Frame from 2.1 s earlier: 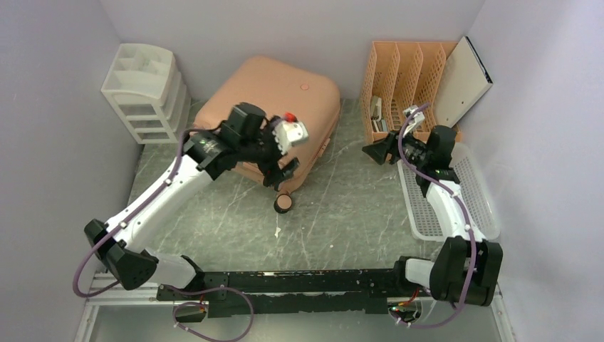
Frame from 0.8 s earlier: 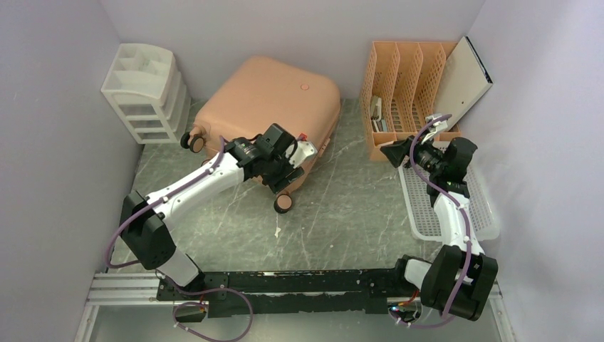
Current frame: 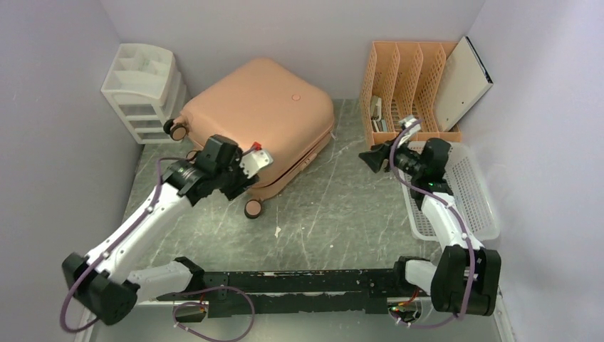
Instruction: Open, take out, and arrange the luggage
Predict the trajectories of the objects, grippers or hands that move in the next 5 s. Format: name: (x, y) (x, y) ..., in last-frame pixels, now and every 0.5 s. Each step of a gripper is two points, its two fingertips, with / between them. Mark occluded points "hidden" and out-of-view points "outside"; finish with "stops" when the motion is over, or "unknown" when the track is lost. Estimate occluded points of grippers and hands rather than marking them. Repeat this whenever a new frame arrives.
peach hard-shell suitcase: (257, 128) (257, 128) (257, 128) (257, 128) (257, 128) (268, 137) (276, 143) (277, 142) (276, 140) (275, 139) (269, 143)
robot's left gripper: (234, 174)/(243, 188) (211, 184)/(218, 197) (232, 169)/(246, 195) (239, 172)/(249, 190) (244, 175)/(249, 183) (242, 180)/(246, 190) (235, 188)/(239, 198) (231, 203)/(231, 204) (231, 200)/(231, 201) (221, 191)/(227, 203) (241, 171)/(249, 204)
robot's right gripper: (359, 154)/(370, 147) (329, 161)/(342, 150) (333, 143)/(347, 133) (327, 142)/(339, 132) (335, 136)/(335, 136) (346, 153)/(346, 153) (359, 168)/(359, 168) (361, 148)/(361, 148) (354, 136)/(355, 136) (351, 136)/(351, 136) (345, 156)/(345, 156)

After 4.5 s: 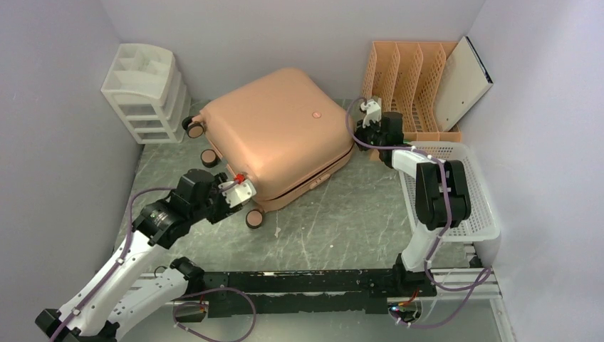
peach hard-shell suitcase: (275, 139) (269, 143) (266, 145) (267, 145) (267, 145) (267, 145) (267, 146) (266, 149) (264, 157) stops
robot's left gripper: (219, 188)/(228, 205) (245, 173)/(252, 206) (291, 193)/(289, 223) (296, 204)/(294, 230) (299, 193)/(298, 219) (298, 193)/(298, 216) (300, 197)/(300, 198) (298, 205)/(298, 206) (286, 221)/(285, 221) (280, 228)/(280, 228) (279, 228)/(279, 229)
robot's right gripper: (352, 137)/(352, 137) (344, 158)/(344, 158) (341, 172)/(341, 172) (343, 171)/(343, 170) (344, 170)/(344, 170) (344, 170)/(344, 170) (344, 171)/(344, 171) (344, 174)/(344, 174) (341, 175)/(341, 175) (339, 136)/(339, 136) (330, 127)/(330, 127)

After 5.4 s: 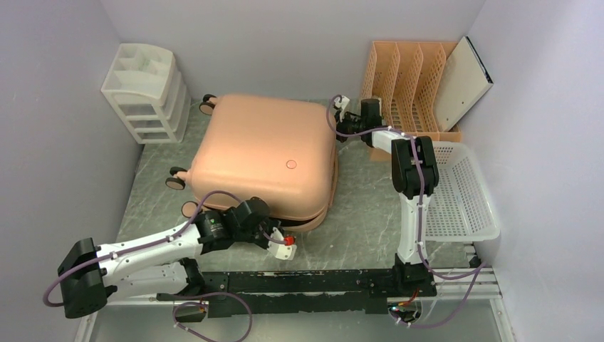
peach hard-shell suitcase: (263, 162) (260, 162) (260, 162) (259, 162) (257, 164) (254, 167) stops
robot's left gripper: (275, 229)/(275, 230) (267, 220)/(261, 241) (256, 202)/(253, 235) (214, 163)/(230, 190) (188, 146)/(214, 166) (174, 92)/(207, 107) (186, 96)/(213, 108) (189, 94)/(214, 106) stops
robot's right gripper: (323, 133)/(323, 133) (331, 139)/(333, 137) (331, 163)/(332, 161) (326, 181)/(327, 177) (318, 201)/(317, 197) (319, 214)/(318, 206) (363, 141)/(375, 115) (350, 157)/(350, 134) (332, 156)/(330, 139) (331, 158)/(329, 149) (329, 152)/(328, 146)

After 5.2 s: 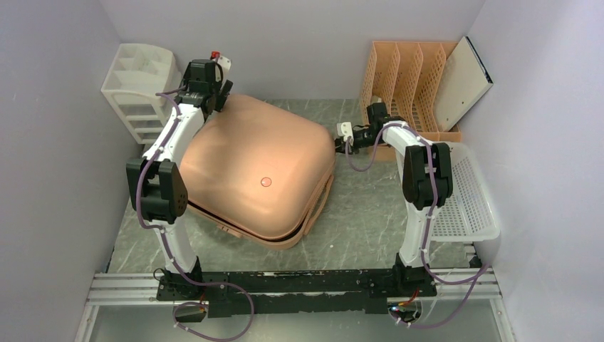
robot's left gripper: (190, 90)/(215, 101) (192, 89)/(216, 101) (198, 87)/(222, 99) (206, 85)/(230, 100) (188, 119)/(213, 140) (193, 171)/(215, 197) stops
robot's right gripper: (329, 152)/(328, 148) (326, 148)/(326, 148) (318, 140)/(318, 139) (333, 130)/(342, 107) (351, 197)/(347, 166) (335, 236)/(319, 215) (328, 224)/(314, 206) (324, 220)/(315, 206) (329, 233)/(319, 220) stops

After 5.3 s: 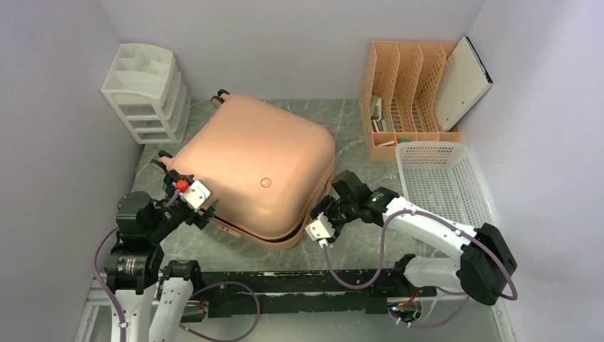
peach hard-shell suitcase: (253, 169) (253, 169) (256, 157) (261, 147) (261, 146) (261, 146) (261, 146) (261, 140) (259, 137) (259, 130) (259, 121)
robot's left gripper: (195, 176)/(218, 198) (195, 176)/(218, 198) (196, 173)/(219, 196) (175, 138)/(202, 160) (166, 134)/(182, 163) (168, 149)/(176, 177) (175, 161)/(176, 166) (164, 101)/(171, 111) (154, 74)/(164, 82) (148, 64)/(158, 69) (140, 68)/(156, 75)
robot's right gripper: (320, 225)/(311, 212) (315, 217)/(314, 216) (331, 187)/(330, 186) (337, 171)/(333, 159) (359, 138)/(367, 107) (345, 179)/(350, 145) (342, 186)/(345, 151) (333, 191)/(331, 157) (296, 176)/(293, 143) (281, 135)/(289, 104) (277, 105)/(290, 75)

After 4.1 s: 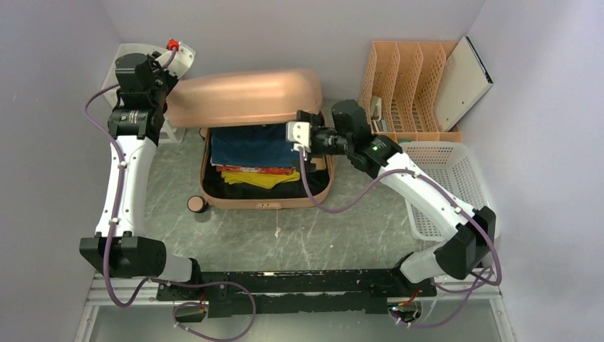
peach hard-shell suitcase: (259, 137) (259, 127) (259, 120) (259, 116) (259, 116) (260, 116) (260, 115) (260, 115) (260, 116) (262, 120) (272, 131)
robot's left gripper: (151, 70)/(158, 74) (146, 64)/(158, 70) (146, 79)/(162, 86) (162, 100)/(179, 108) (179, 56)/(208, 77) (203, 58)/(216, 69) (210, 58)/(210, 58) (210, 60)/(211, 61) (212, 66)/(212, 67) (212, 73)/(212, 73) (221, 94)/(221, 94)
robot's right gripper: (288, 159)/(290, 126) (280, 131)/(289, 99) (279, 100)/(293, 71) (282, 96)/(297, 69) (283, 96)/(298, 68) (290, 95)/(307, 68) (311, 114)/(330, 86) (317, 206)/(316, 181) (304, 215)/(302, 201) (301, 205)/(301, 204) (314, 214)/(314, 214)

